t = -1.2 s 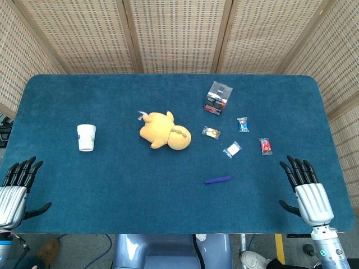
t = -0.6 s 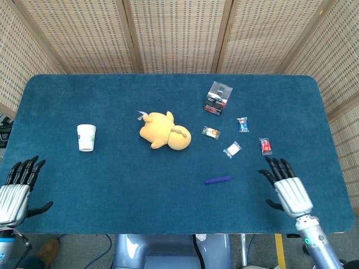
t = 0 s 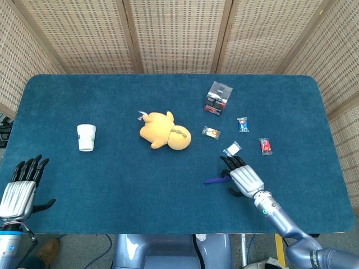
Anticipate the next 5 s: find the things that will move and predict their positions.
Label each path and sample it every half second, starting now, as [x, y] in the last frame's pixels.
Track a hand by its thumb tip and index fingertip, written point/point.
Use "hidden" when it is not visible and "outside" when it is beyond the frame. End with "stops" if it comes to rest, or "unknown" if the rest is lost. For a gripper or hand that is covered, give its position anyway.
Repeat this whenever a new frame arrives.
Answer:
purple clay stick: [218, 180] [218, 180] [218, 180] [216, 179] [209, 178] [193, 166] [173, 156] [166, 154] [167, 155] stops
left robot hand: [55, 200]/[49, 159] [56, 200]/[50, 159] [56, 200]/[50, 160] [56, 200]/[50, 159] [54, 198]/[49, 157] [62, 182]/[62, 141] [101, 167]/[109, 139] [140, 162]/[149, 143] [156, 160]/[163, 146] [159, 159]/[165, 149] [162, 161]/[167, 152]
right robot hand: [229, 190]/[222, 176] [222, 186]/[217, 177] [218, 184]/[215, 177] [216, 182]/[214, 177] [209, 180]/[208, 175] [194, 168]/[192, 163] [174, 159]/[173, 153] [166, 156]/[166, 151] [168, 157]/[168, 152] stops

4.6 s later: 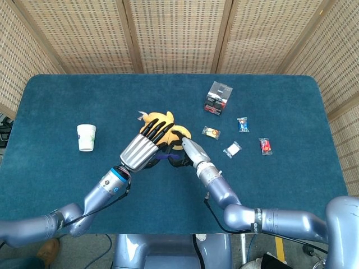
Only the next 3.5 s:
purple clay stick: [168, 156] [168, 157] [168, 157] [167, 157] [166, 157] [168, 155] [153, 137] [128, 114]
left robot hand: [160, 159]/[165, 149] [163, 161]/[167, 152] [164, 160]/[167, 154] [164, 159]/[166, 154] [164, 158]/[165, 154] [161, 152]/[163, 148] [143, 134]/[144, 129] [119, 116]/[121, 110]
right robot hand: [169, 158]/[169, 154] [169, 159]/[169, 154] [170, 159]/[170, 154] [170, 160]/[170, 155] [171, 160]/[171, 155] [176, 160]/[176, 155] [184, 159]/[184, 154] [191, 157]/[190, 153]

